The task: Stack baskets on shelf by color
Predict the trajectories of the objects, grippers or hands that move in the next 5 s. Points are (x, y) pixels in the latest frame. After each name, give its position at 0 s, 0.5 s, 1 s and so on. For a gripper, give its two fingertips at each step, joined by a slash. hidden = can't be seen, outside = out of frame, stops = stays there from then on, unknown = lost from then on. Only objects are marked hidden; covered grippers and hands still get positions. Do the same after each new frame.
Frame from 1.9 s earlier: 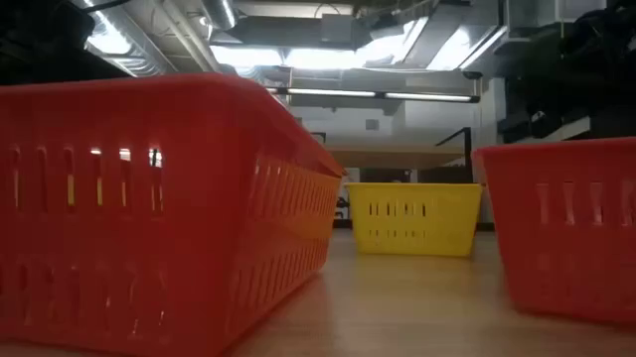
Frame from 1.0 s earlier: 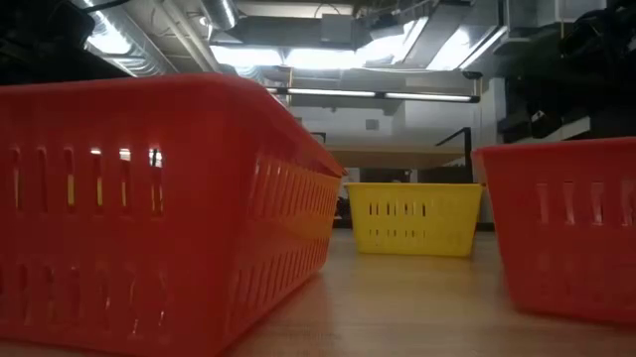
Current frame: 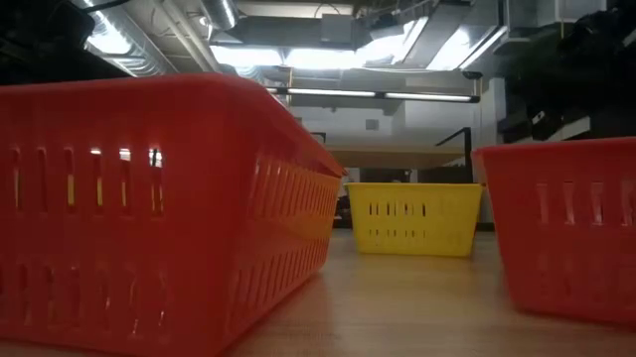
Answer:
red plastic basket: (154, 210) (154, 210) (154, 210) (154, 210) (154, 210) (158, 211) (163, 213) (168, 214) (220, 214) (283, 213) (347, 212)
robot's left gripper: (141, 85)/(141, 84) (146, 43)/(146, 42) (127, 27)/(127, 27) (112, 42)/(112, 42) (173, 72)/(173, 72) (75, 131)/(75, 131) outside outside (126, 238)/(126, 238) (173, 144)/(173, 144) (193, 134)/(193, 134)
robot's right gripper: (525, 66)/(513, 81) (525, 52)/(513, 68) (525, 52)/(513, 68) (518, 57)/(508, 72) (518, 57)/(508, 73) (519, 63)/(508, 78) (519, 66)/(508, 81) (518, 75)/(509, 90) (518, 75)/(509, 90) (528, 26)/(514, 43) outside

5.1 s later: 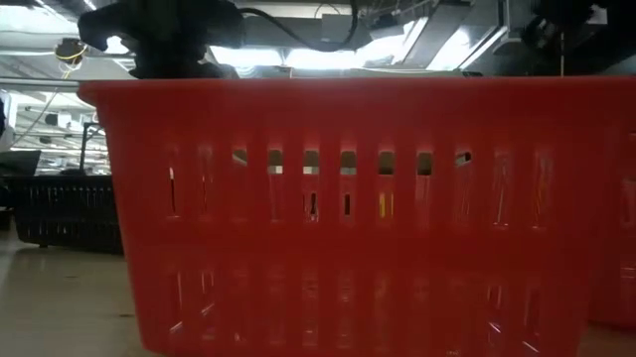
yellow plastic basket: hidden hidden hidden hidden hidden hidden (463, 49) (416, 86) hidden hidden hidden
robot's left gripper: (195, 136)/(195, 136) (210, 140)/(210, 140) (210, 139)/(210, 139) (218, 137)/(218, 137) (218, 137)/(218, 137) (184, 141)/(184, 141) (151, 147)/(151, 147) (171, 132)/(171, 132) (174, 120)/(174, 120) stops
robot's right gripper: outside/(551, 8) outside outside outside outside outside (418, 50)/(418, 50) (409, 106)/(409, 106) (406, 125)/(406, 125) (410, 126)/(409, 127) (408, 115)/(407, 116)

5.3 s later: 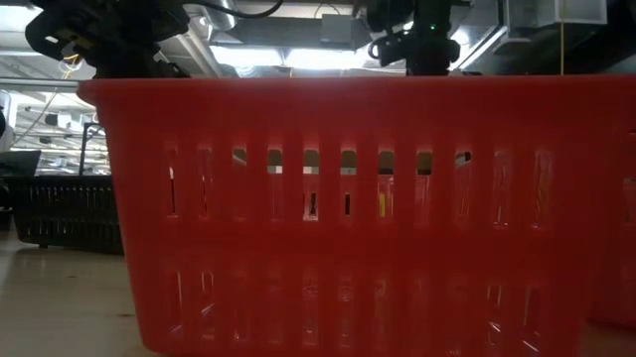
yellow plastic basket: (414, 218) (414, 218) (414, 218) (414, 218) (414, 218) (414, 218) (414, 218) (408, 161) (398, 67) hidden hidden
robot's left gripper: (174, 120)/(174, 120) (174, 120)/(174, 120) (174, 120)/(174, 120) (176, 119)/(175, 119) (176, 119)/(176, 119) (176, 119)/(176, 119) (176, 119)/(176, 119) (176, 119)/(176, 119) (176, 119)/(176, 119) (164, 104)/(164, 104) (166, 94)/(166, 94)
robot's right gripper: (427, 115)/(425, 116) (443, 114)/(441, 114) (477, 75)/(477, 79) (418, 138)/(416, 146) (442, 195)/(437, 196) (449, 171)/(442, 175) (454, 225)/(447, 225) (437, 181)/(437, 181) (414, 53)/(414, 53) (431, 44)/(431, 44) (423, 102)/(423, 102)

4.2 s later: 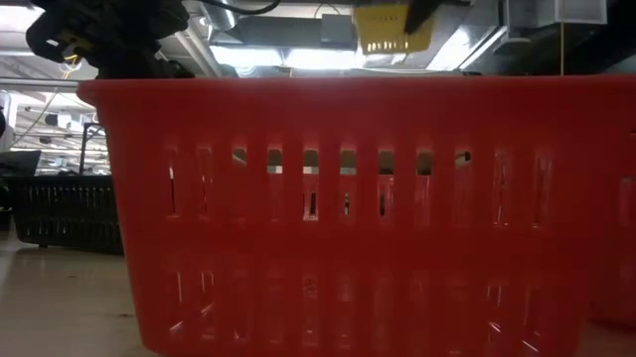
robot's left gripper: (176, 119)/(176, 119) (165, 94)/(165, 94) (169, 96)/(169, 96) (171, 96)/(171, 96) (171, 96)/(171, 96) (150, 156)/(150, 156) (109, 188)/(109, 188) (232, 136)/(232, 136) (132, 102)/(132, 102) (121, 128)/(121, 128) (119, 138)/(119, 138)
robot's right gripper: (411, 29)/(411, 29) (428, 78)/(428, 78) (421, 101)/(421, 101) (425, 108)/(424, 109) (422, 80)/(421, 83) (480, 35)/(476, 47) outside outside (353, 66)/(350, 73) (267, 158)/(273, 158) (280, 199)/(287, 196)

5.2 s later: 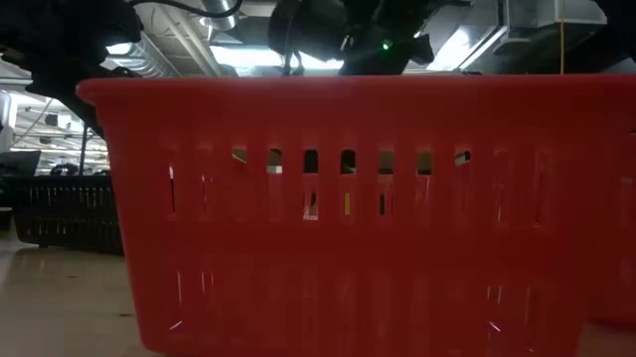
yellow plastic basket: (298, 213) (286, 147) (311, 70) (380, 36) (410, 78) (411, 91) hidden hidden hidden hidden hidden
robot's left gripper: (119, 138)/(119, 138) (126, 133)/(126, 133) (131, 129)/(131, 129) (134, 128)/(134, 128) (158, 110)/(158, 110) stops
robot's right gripper: (293, 217)/(300, 214) (300, 203)/(300, 203) (348, 63)/(348, 63) (427, 49)/(427, 49) (426, 97)/(426, 97) (431, 108)/(431, 108) (434, 106)/(432, 106) (457, 69)/(457, 73) (611, 162)/(610, 163) (541, 189)/(544, 190) (520, 169)/(521, 172)

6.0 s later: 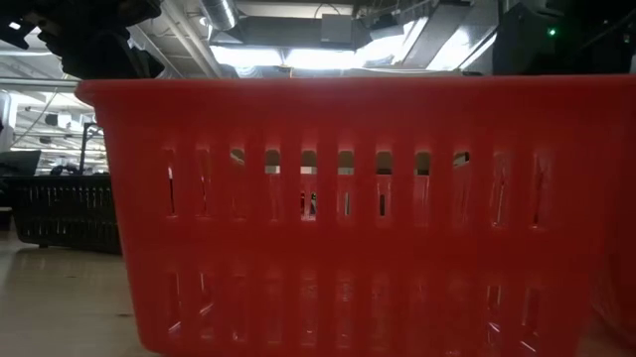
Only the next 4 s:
robot's left gripper: (159, 108)/(159, 108) (149, 123)/(149, 123) (151, 129)/(151, 129) (157, 128)/(157, 128) stops
robot's right gripper: (579, 232)/(579, 231) (542, 154)/(542, 154) outside (345, 75)/(345, 75) (348, 123)/(348, 123) (353, 126)/(353, 127) (352, 81)/(354, 85) (421, 145)/(421, 151) (421, 201)/(422, 200)

